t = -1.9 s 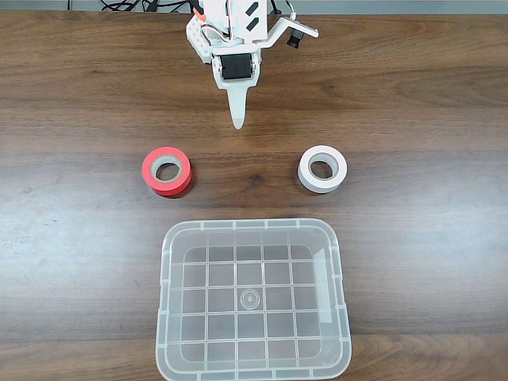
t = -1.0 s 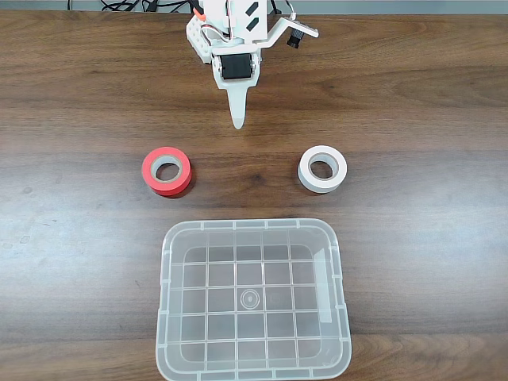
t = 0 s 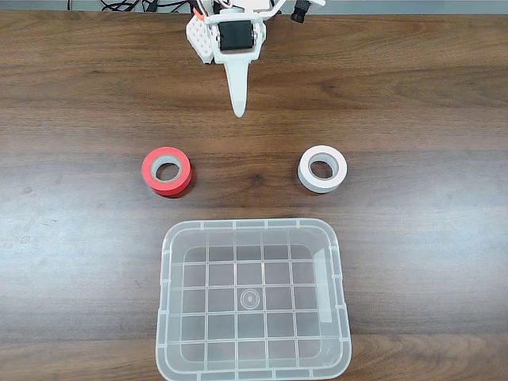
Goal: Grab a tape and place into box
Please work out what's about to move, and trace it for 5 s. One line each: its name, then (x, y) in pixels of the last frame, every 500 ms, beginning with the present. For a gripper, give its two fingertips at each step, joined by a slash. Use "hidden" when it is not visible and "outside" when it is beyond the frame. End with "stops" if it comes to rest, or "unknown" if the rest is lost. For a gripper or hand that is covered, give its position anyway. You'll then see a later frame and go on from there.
white tape roll: (322, 169) (322, 169) (322, 169) (322, 169) (322, 169) (322, 169) (318, 164) (325, 157) (317, 140) (260, 194) (256, 286)
gripper: (239, 119)/(239, 119) (239, 119)/(239, 119) (279, 126)/(280, 126) (300, 144)/(300, 144) (305, 152)/(318, 165) (304, 148)/(319, 163) (302, 149)/(305, 153) (305, 148)/(309, 151) (300, 126)/(304, 129) (251, 174)/(253, 178) (248, 261)/(250, 266)

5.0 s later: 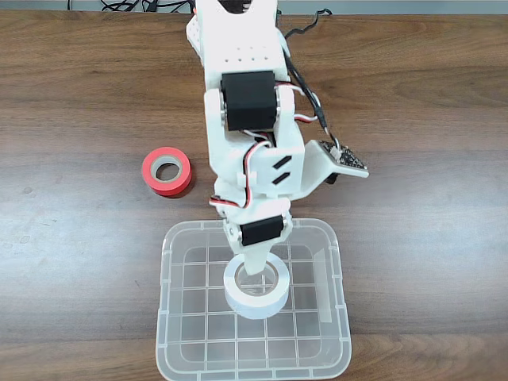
white tape roll: (256, 286) (251, 300) (247, 307) stops
gripper: (248, 261)/(250, 266) (248, 272)/(253, 285) (247, 263)/(253, 278) (249, 198)/(249, 199) (265, 104)/(265, 104) (251, 63)/(251, 63) (246, 112)/(246, 112) (240, 129)/(240, 129) (235, 129)/(235, 129) stops

